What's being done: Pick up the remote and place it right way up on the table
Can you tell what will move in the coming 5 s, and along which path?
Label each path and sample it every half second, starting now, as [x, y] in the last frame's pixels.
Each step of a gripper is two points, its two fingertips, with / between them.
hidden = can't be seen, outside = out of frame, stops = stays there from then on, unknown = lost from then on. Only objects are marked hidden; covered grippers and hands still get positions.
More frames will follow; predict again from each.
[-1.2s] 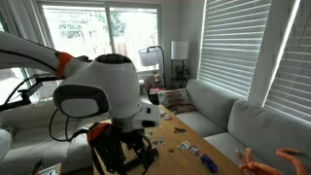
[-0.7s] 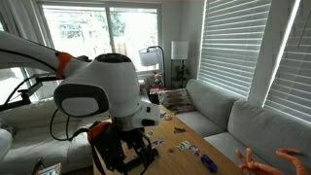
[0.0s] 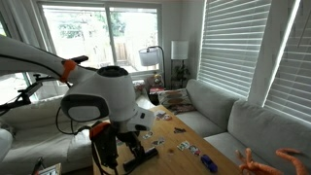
black remote control: [141, 160] [141, 160] [141, 160] [141, 160] [141, 160] hidden hidden hidden hidden [145, 160] [155, 160]
gripper: [140, 162]/[130, 146] [137, 167]/[128, 147] [139, 169]/[131, 148] [144, 165]/[137, 147] [145, 164]/[139, 149] [145, 164]/[140, 151] [145, 164]/[140, 153] [144, 164]/[139, 153] [142, 161]/[140, 157] [147, 164]/[145, 160] [158, 165]/[156, 162]

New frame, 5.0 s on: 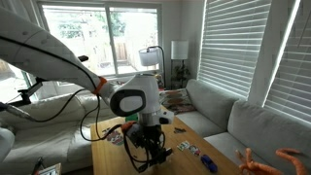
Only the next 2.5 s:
gripper: [158, 165]/[156, 162] [161, 166]/[157, 161] [164, 163]/[157, 155] [163, 153]/[155, 142] [161, 140]/[153, 127] [158, 141]/[151, 125]

